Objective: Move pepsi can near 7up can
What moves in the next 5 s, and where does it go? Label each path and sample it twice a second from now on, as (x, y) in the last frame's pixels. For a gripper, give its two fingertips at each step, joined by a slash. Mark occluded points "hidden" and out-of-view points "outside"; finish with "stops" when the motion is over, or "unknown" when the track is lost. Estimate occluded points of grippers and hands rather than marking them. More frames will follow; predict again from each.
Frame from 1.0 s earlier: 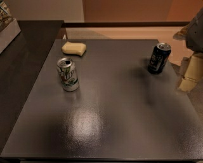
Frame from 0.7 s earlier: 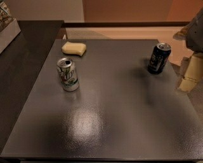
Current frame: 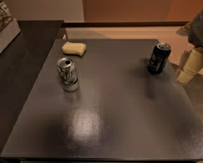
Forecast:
dark blue pepsi can: (159, 59) (159, 59) (159, 59) (159, 59) (159, 59) (159, 58) (159, 57) (159, 57) (152, 56) (138, 57) (124, 58)
robot gripper with beige fingers: (179, 83)/(178, 32) (173, 77)/(180, 32) (168, 71)/(180, 32) (163, 68)/(178, 35) (160, 66)/(175, 38) (157, 64)/(170, 41) (155, 60)/(163, 46) (156, 59)/(164, 45) (150, 59)/(157, 44) (137, 61)/(143, 45) (123, 63)/(128, 45)

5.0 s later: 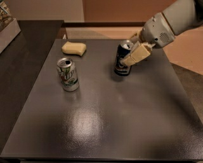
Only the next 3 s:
dark blue pepsi can: (124, 58) (113, 63) (104, 66) (100, 67) (96, 67) (94, 68) (91, 68)
robot gripper with beige fingers: (123, 63)/(128, 45) (113, 68)/(117, 49) (104, 71)/(107, 52) (99, 71)/(101, 52) (95, 71)/(98, 53) (92, 72)/(95, 54) (89, 72)/(92, 54)

